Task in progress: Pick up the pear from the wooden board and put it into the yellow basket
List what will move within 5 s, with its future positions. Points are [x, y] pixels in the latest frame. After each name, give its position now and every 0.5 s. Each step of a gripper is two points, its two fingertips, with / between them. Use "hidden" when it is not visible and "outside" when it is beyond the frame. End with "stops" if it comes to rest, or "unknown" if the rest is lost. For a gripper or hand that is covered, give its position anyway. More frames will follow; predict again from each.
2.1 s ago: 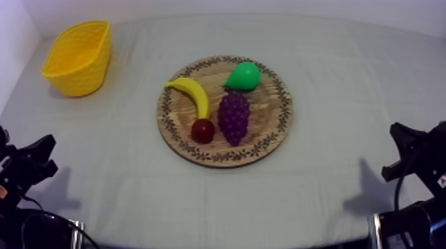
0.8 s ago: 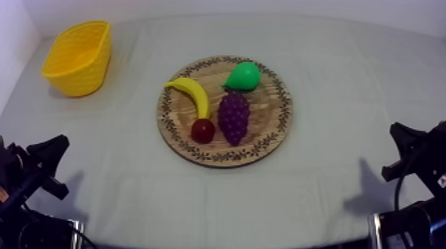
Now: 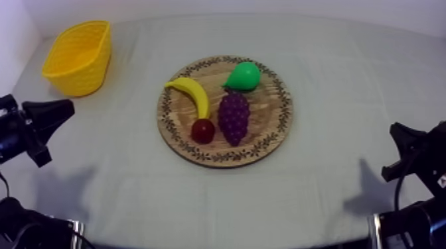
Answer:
robot's left gripper: [74, 110]/[74, 110] [100, 77]/[100, 77] [149, 48]/[149, 48] [207, 33]/[207, 33] [237, 40]/[237, 40] [236, 40]/[236, 41] [220, 38]/[227, 51] [209, 34]/[228, 62] [222, 48]/[242, 75] [230, 64]/[250, 91] [234, 74]/[252, 97]

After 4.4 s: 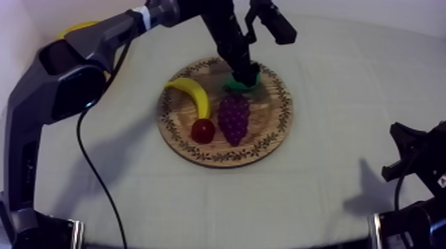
green toy pear: [243, 77] [244, 77] [244, 77] [245, 67] [229, 32] [154, 17] [74, 19] [59, 30] [65, 43] [79, 55] [88, 57]
robot's left gripper: [229, 62]/[249, 89] [234, 71]/[253, 96] [234, 76]/[250, 94] [236, 66]/[253, 85] [216, 33]/[237, 55] [146, 19]/[168, 35] [61, 21]/[83, 30] [39, 37]/[60, 41] [61, 46]/[80, 49] [70, 60]/[89, 61] [65, 57]/[88, 58]

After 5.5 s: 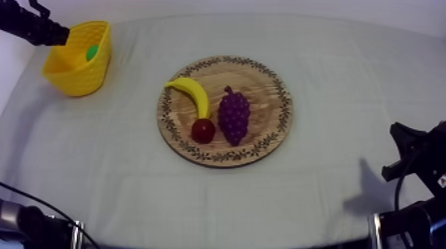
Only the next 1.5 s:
robot's left gripper: [57, 47]/[65, 47] [57, 57]/[58, 57] [53, 123]/[53, 123] [49, 140]/[49, 140]

